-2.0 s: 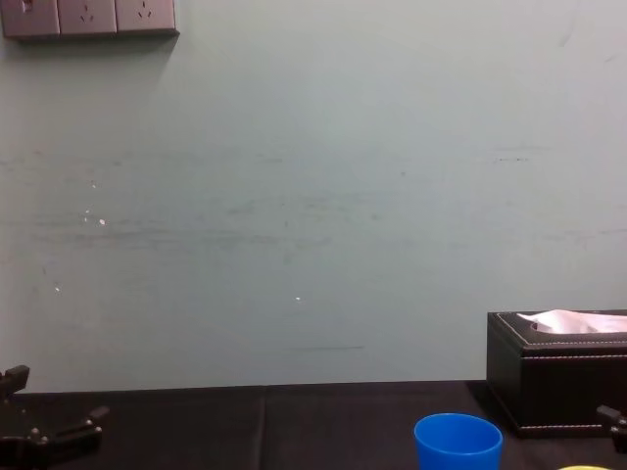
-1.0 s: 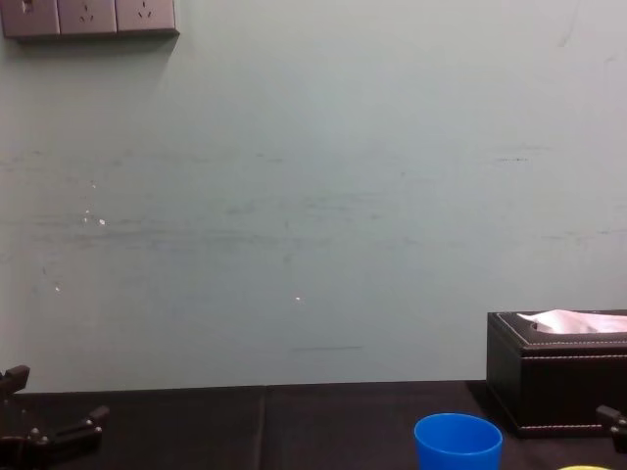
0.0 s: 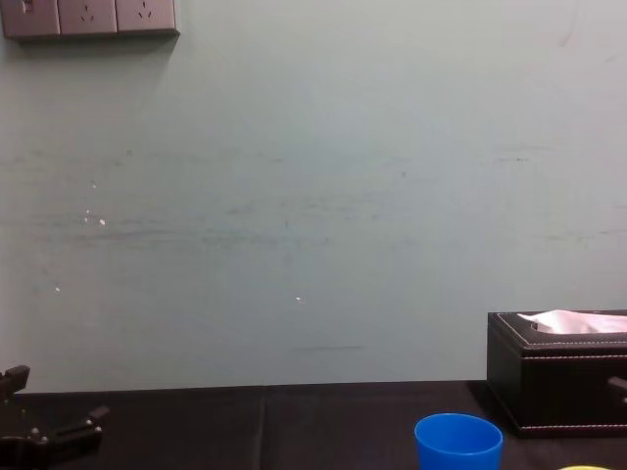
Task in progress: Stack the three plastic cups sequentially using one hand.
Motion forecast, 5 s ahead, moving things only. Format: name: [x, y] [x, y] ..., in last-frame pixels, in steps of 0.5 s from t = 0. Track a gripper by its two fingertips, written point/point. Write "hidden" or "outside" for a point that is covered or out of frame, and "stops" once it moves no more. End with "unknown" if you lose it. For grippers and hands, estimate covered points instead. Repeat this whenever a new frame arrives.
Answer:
yellow plastic cup: [585, 468] [585, 468] [585, 468] [585, 468] [585, 468] [585, 468] [585, 468] [584, 468] [579, 468] [582, 454] [563, 412]
right gripper: [611, 384]/[625, 353] outside outside outside outside outside outside outside outside outside [527, 422]/[580, 395]

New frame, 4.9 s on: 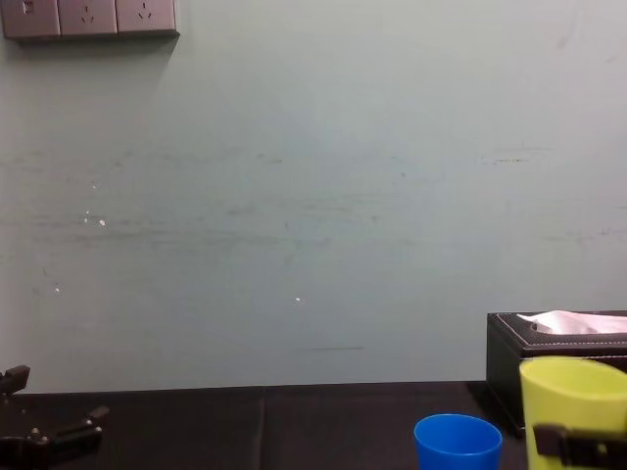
yellow plastic cup: [574, 428] [520, 347] [473, 337] [462, 353] [457, 368] [458, 380] [458, 397] [457, 446] [458, 454] stops
right gripper: [538, 440]/[591, 411] [483, 350]/[536, 331] [438, 336]/[489, 320] [429, 353]/[478, 337] [423, 369]/[472, 352] [426, 382]/[474, 363] [426, 399]/[474, 379] [421, 400]/[483, 378] [419, 399]/[486, 376] [440, 376]/[504, 349] [525, 443]/[592, 416]

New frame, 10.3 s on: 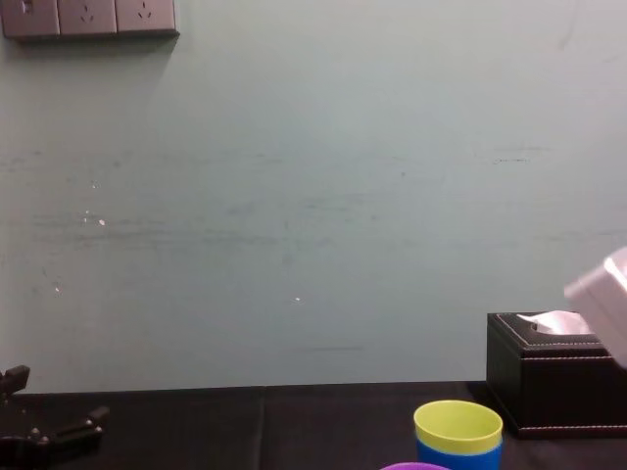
purple plastic cup: [414, 467] [423, 449] [432, 430] [443, 401] [457, 354] [460, 340] [461, 345] [464, 355] [465, 365] [465, 381] [463, 399]
right gripper: outside outside outside [403, 424]/[464, 388] [418, 369]/[474, 341] [422, 352]/[475, 327] [424, 356]/[475, 331] [427, 367]/[478, 342] [428, 377]/[479, 352] [429, 394]/[479, 368] [428, 399]/[480, 369]

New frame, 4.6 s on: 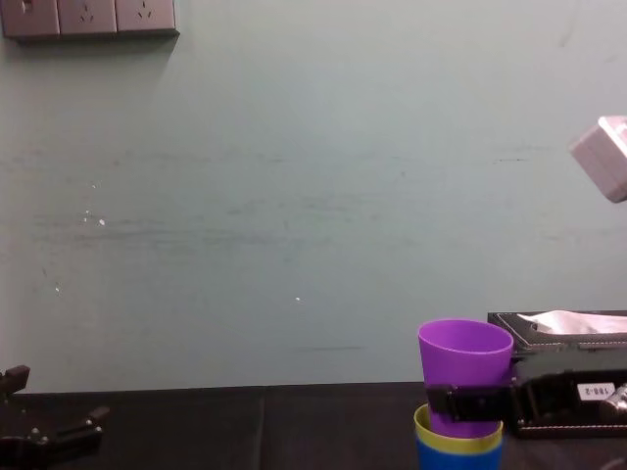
purple plastic cup: [465, 384] [463, 403] [460, 422] [458, 442] stops
right gripper: [429, 398]/[479, 371] [427, 399]/[480, 369] [426, 400]/[482, 367] [424, 401]/[483, 364] [485, 356]/[560, 331] [545, 391]/[617, 366] [561, 417]/[625, 389] stops

